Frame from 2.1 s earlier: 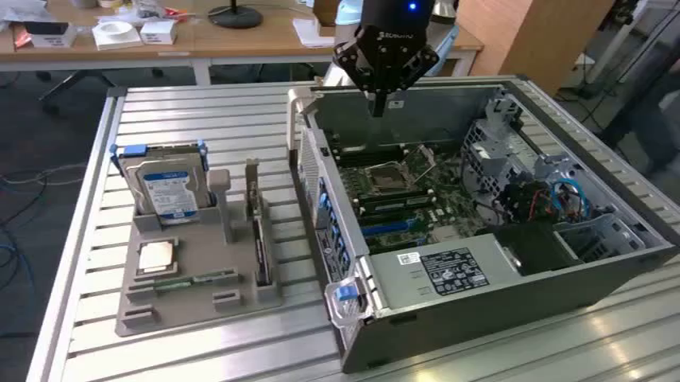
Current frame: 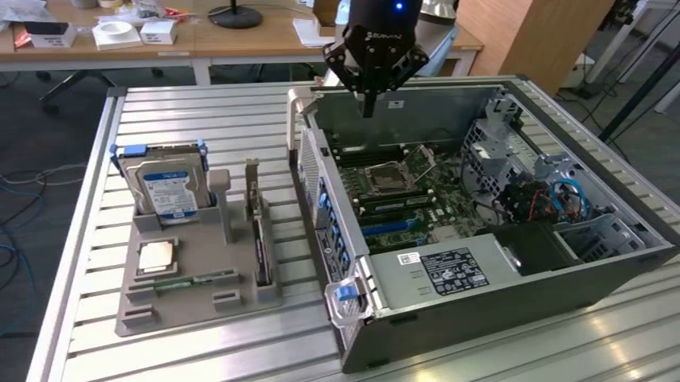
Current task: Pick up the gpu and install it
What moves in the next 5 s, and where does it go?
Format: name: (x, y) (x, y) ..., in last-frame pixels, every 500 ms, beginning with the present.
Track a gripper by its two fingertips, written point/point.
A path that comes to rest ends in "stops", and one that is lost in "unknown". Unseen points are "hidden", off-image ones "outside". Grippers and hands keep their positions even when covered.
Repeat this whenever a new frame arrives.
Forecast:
gripper: (362, 113)/(362, 113) (350, 115)/(350, 115) (337, 116)/(337, 116) (324, 117)/(323, 118) (309, 119)/(309, 119) (296, 121)/(296, 121) (282, 123)/(282, 123) (269, 125)/(268, 125) (257, 127)/(256, 127) (246, 128)/(246, 128) (245, 129)/(245, 129)

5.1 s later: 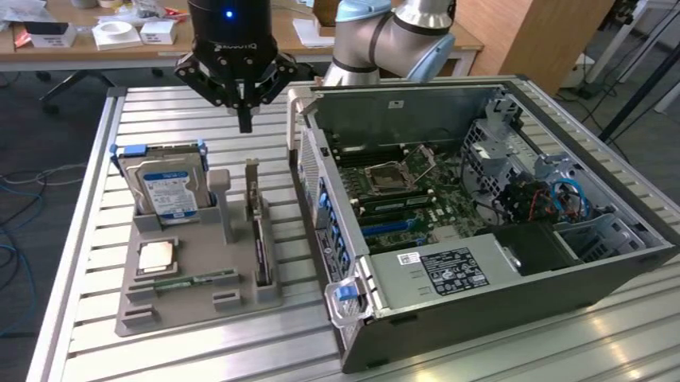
gripper: (245, 129)/(245, 129) (246, 133)/(245, 133) (246, 140)/(246, 140) (247, 146)/(246, 146) (246, 151)/(245, 152) (245, 156)/(245, 156) (245, 157)/(245, 157) (245, 157)/(245, 157) (245, 157)/(244, 157) (253, 156)/(236, 157) (259, 155)/(230, 157)

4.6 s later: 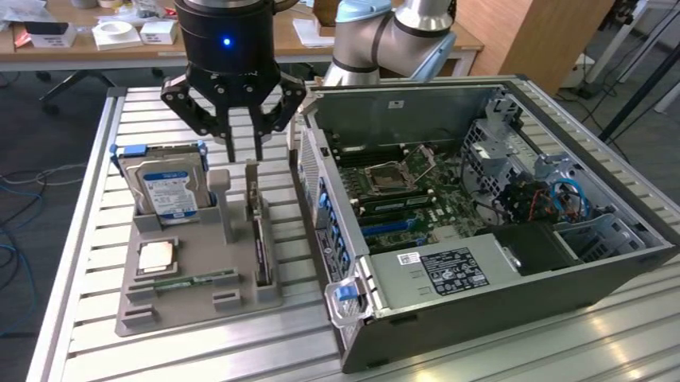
gripper: (254, 156)/(235, 157) (261, 155)/(228, 157) (261, 158)/(228, 160) (262, 164)/(229, 166) (262, 169)/(230, 171) (262, 174)/(231, 177) (263, 179)/(232, 182) (263, 185)/(232, 187) (263, 189)/(233, 192) (263, 194)/(234, 197) (264, 199)/(234, 201)

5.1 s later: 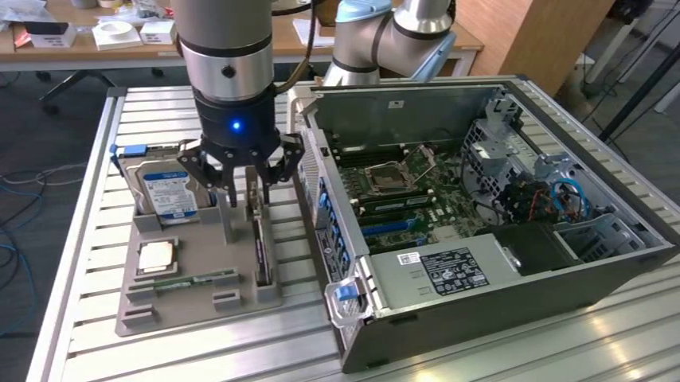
gripper: (264, 199)/(235, 202) (264, 203)/(235, 206) (264, 206)/(235, 208) (265, 208)/(236, 210) (266, 212)/(237, 214) (266, 212)/(237, 214) (269, 212)/(240, 214) (269, 214)/(240, 217) (269, 219)/(241, 221) stops

